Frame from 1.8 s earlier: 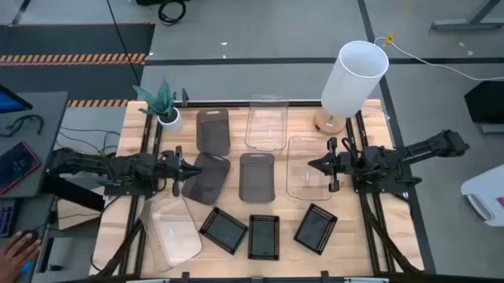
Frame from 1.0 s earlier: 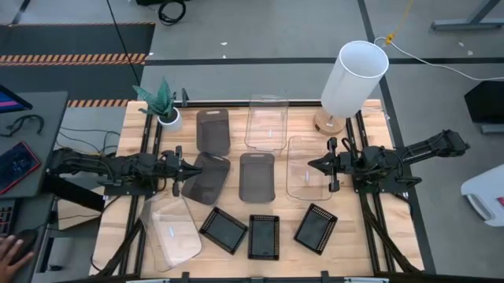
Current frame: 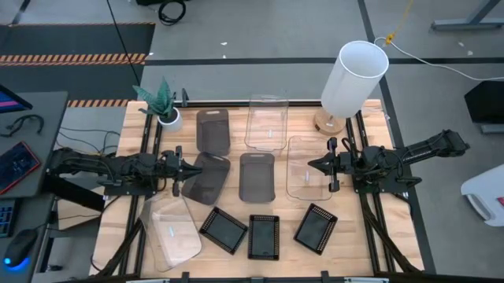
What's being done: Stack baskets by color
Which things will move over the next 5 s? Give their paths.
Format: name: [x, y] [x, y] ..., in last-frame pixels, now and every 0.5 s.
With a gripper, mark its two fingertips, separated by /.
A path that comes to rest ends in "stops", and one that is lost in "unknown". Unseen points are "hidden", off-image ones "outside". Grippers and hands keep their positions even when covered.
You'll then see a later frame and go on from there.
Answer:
robot's right gripper: [307, 164]/[307, 163] [307, 164]/[307, 163] [307, 164]/[307, 163] [307, 164]/[307, 163] [310, 160]/[310, 159] [304, 150]/[304, 150] [298, 182]/[298, 180] [301, 198]/[300, 190] [304, 200]/[304, 187] [305, 203]/[304, 191] [300, 202]/[300, 191]

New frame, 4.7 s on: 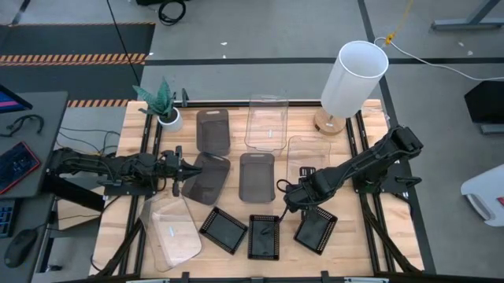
clear plastic basket: [309, 167] [309, 167] [310, 166] [310, 164] [312, 159] [310, 146] [299, 127] [277, 105] [266, 103] [269, 109] [270, 117]
robot's right gripper: [303, 202]/[303, 191] [303, 202]/[302, 192] [304, 200]/[304, 190] [305, 198]/[305, 196] [309, 193]/[309, 193] [307, 182]/[307, 182] [295, 168]/[295, 168] [274, 141]/[274, 141] [261, 138]/[261, 138] [261, 143]/[261, 143] [264, 147]/[265, 146]

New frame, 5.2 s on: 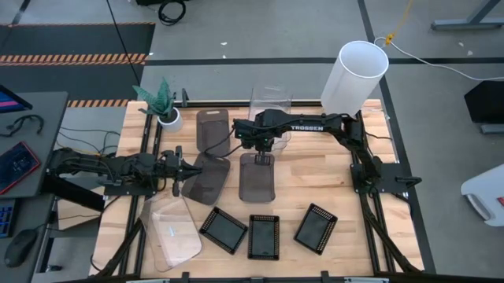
gray translucent basket: [206, 178] [206, 178] [206, 178] [206, 178] [207, 179] [215, 181] [222, 183] [222, 183] [222, 183] [223, 182] [224, 179]
robot's right gripper: [263, 148]/[263, 147] [261, 147]/[262, 141] [244, 172]/[243, 166] [233, 200]/[233, 191] [213, 192]/[214, 184] [233, 189]/[234, 181] [227, 187]/[228, 179] [220, 212]/[219, 202] [226, 214]/[225, 199] [232, 210]/[231, 198] [231, 206]/[231, 200]

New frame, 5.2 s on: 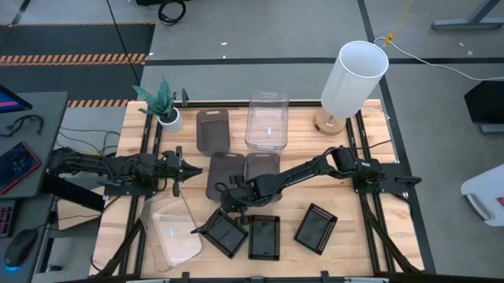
gray translucent basket: [225, 177] [231, 172] [237, 168] [249, 168] [255, 171] [264, 168] [267, 172] [267, 175] [267, 176] stops
robot's right gripper: [232, 205]/[231, 201] [232, 203]/[232, 202] [240, 197]/[240, 197] [261, 200]/[261, 199] [266, 202]/[266, 201] [273, 197]/[273, 197] [274, 202]/[274, 202] [273, 203]/[273, 202] [274, 208]/[275, 202] [276, 204]/[276, 197] [283, 206]/[282, 199]

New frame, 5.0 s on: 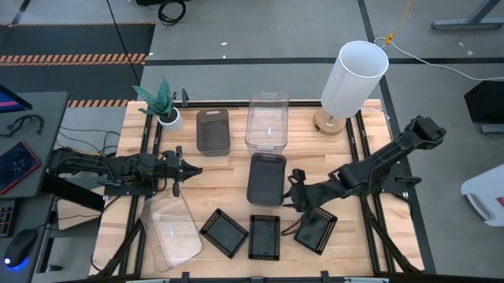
gray translucent basket: [213, 132] [213, 132] [213, 132] [213, 132] [213, 132] [213, 132] [213, 130] [216, 122] [243, 130] [265, 162] [265, 168]
robot's left gripper: [202, 170]/[202, 172] [202, 168]/[202, 169] [201, 159]/[201, 160] [211, 148]/[213, 152] [214, 142]/[218, 153] [214, 149]/[215, 157] [214, 154]/[214, 155] [217, 145]/[217, 145] [248, 160]/[248, 161] [269, 198]/[269, 198] [268, 198]/[268, 199]
robot's right gripper: [283, 206]/[282, 199] [294, 198]/[293, 192] [297, 192]/[296, 186] stops

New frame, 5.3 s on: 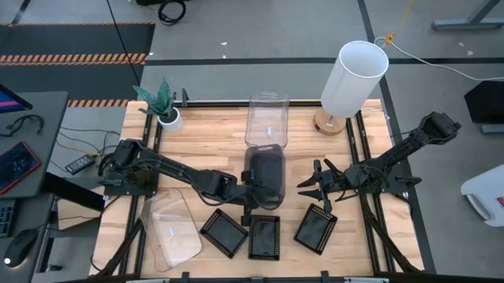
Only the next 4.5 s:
robot's left gripper: [263, 200]/[263, 200] [259, 199]/[259, 204] [259, 208]/[255, 221] [238, 220]/[237, 229] [233, 218]/[230, 229] [208, 207]/[210, 217] [208, 207]/[211, 216] [209, 215]/[211, 224] [207, 212]/[210, 221] [208, 211]/[213, 219]

